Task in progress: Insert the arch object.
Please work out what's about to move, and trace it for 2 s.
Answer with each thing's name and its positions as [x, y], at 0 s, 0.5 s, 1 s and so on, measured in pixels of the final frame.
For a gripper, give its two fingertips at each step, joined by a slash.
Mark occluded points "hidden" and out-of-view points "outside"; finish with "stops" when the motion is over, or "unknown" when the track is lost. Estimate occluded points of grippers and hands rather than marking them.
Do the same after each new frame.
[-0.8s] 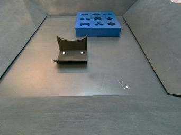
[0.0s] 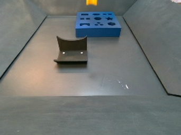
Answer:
yellow arch peg: [92, 2] [89, 6] [88, 11] [85, 14] [84, 23]
robot gripper: outside [83, 3]/[95, 3] [82, 9]/[94, 9] [79, 12]/[91, 12] [78, 21]/[90, 21]

